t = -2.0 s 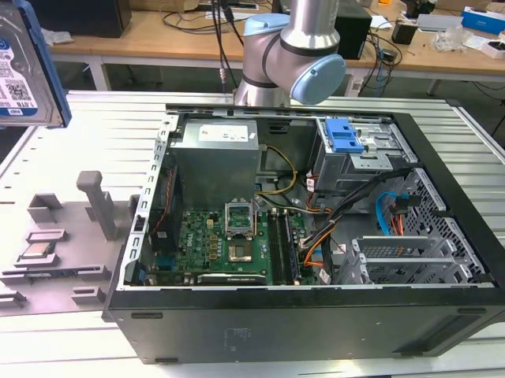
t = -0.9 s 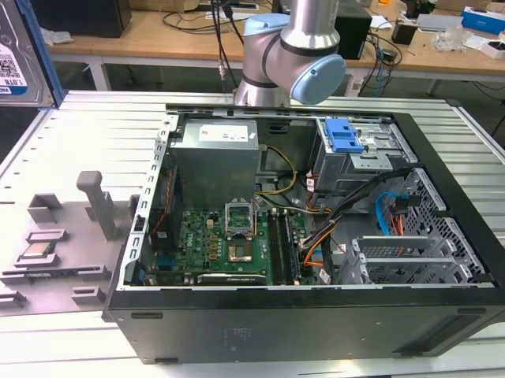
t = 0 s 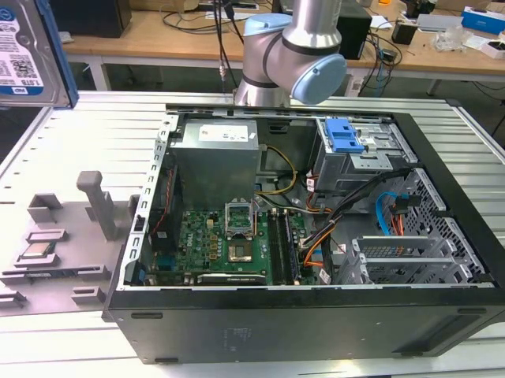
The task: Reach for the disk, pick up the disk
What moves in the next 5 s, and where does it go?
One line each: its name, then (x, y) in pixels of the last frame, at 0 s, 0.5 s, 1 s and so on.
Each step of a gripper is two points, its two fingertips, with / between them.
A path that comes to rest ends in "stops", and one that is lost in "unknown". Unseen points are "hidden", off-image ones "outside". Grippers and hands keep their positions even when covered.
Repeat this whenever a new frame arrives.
hard disk in blue caddy: (15, 48) (34, 48) (53, 49) (72, 49) (77, 49) (82, 49) (90, 49) (99, 49) (113, 49) (126, 50) (147, 50)
black two-finger gripper: outside outside (13, 19)/(21, 9) (26, 20)/(32, 10) (32, 20)/(38, 11) (38, 20)/(44, 11) (47, 21)/(53, 11) (58, 21)/(63, 12) (73, 22)/(78, 13) (88, 23)/(93, 13) (112, 24)/(116, 14)

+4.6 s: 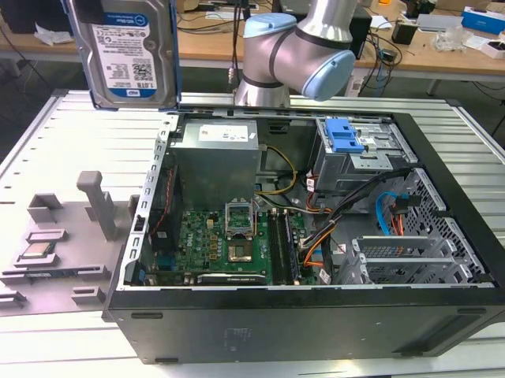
hard disk in blue caddy: (129, 50) (152, 50) (175, 50) (194, 50) (210, 50) (226, 51) (246, 51) (269, 52) (289, 52) (309, 53) (316, 53)
black two-finger gripper: (92, 23)/(96, 13) (117, 24)/(121, 14) (143, 25)/(146, 15) (165, 26)/(167, 16) (183, 26)/(184, 17) (200, 27)/(201, 18) (223, 28)/(224, 19) (249, 29)/(249, 20) (271, 30)/(270, 20) (292, 31)/(291, 21) (300, 31)/(298, 22)

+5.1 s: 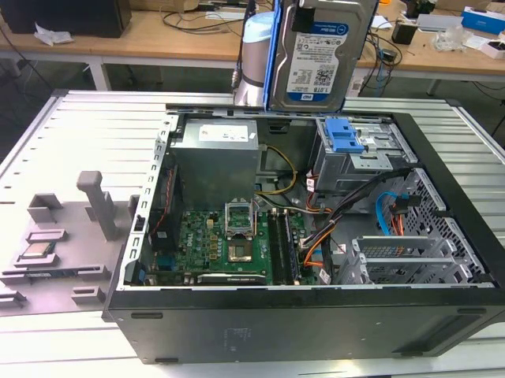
hard disk in blue caddy: (317, 54) (317, 54) (318, 54) (319, 56) (320, 59) (322, 62) (324, 64) (326, 68) (327, 71) (329, 74) (330, 77)
black two-finger gripper: (301, 31)/(300, 22) (301, 31)/(300, 22) (302, 32)/(300, 23) (303, 34)/(301, 24) (304, 37)/(303, 27) (306, 39)/(304, 29) (307, 42)/(306, 32) (309, 46)/(307, 36) (311, 50)/(308, 40) (312, 53)/(310, 43) (313, 56)/(311, 45)

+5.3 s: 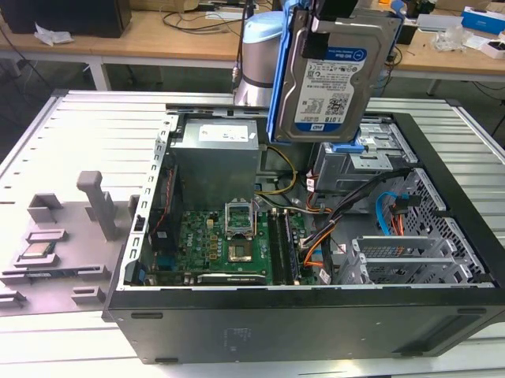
hard disk in blue caddy: (331, 79) (333, 83) (335, 87) (337, 90) (339, 94) (340, 98) (342, 102) (345, 108) (349, 113) (352, 122) (355, 130)
black two-finger gripper: (314, 57)/(312, 46) (316, 61)/(313, 50) (317, 65)/(315, 54) (319, 69)/(316, 58) (320, 73)/(318, 62) (322, 77)/(320, 65) (324, 81)/(322, 69) (327, 87)/(324, 75) (330, 94)/(327, 81) (333, 103)/(330, 90) (336, 110)/(333, 96)

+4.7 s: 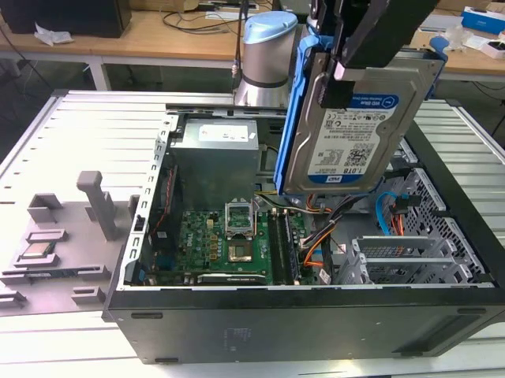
hard disk in blue caddy: (353, 126) (356, 132) (359, 138) (362, 145) (365, 152) (368, 158) (371, 166) (373, 173) (375, 178) (380, 180) (386, 181)
black two-finger gripper: (335, 106)/(331, 93) (337, 113)/(334, 99) (340, 120)/(336, 105) (343, 127)/(339, 112) (346, 134)/(342, 119) (349, 142)/(345, 126) (351, 151)/(348, 135) (354, 159)/(350, 142) (355, 165)/(351, 147) (363, 167)/(358, 150) (370, 169)/(366, 152)

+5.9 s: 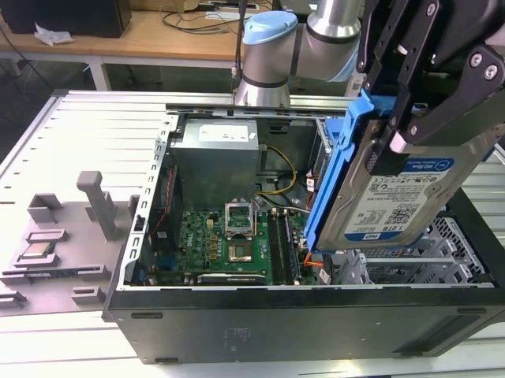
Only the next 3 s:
hard disk in blue caddy: (396, 184) (400, 187) (403, 190) (407, 193) (410, 196) (417, 198) (424, 200)
black two-finger gripper: (384, 173)/(379, 156) (389, 177)/(383, 160) (393, 181)/(387, 164) (397, 185)/(391, 168) (402, 189)/(395, 172) (410, 192)/(403, 175) (417, 195)/(410, 178)

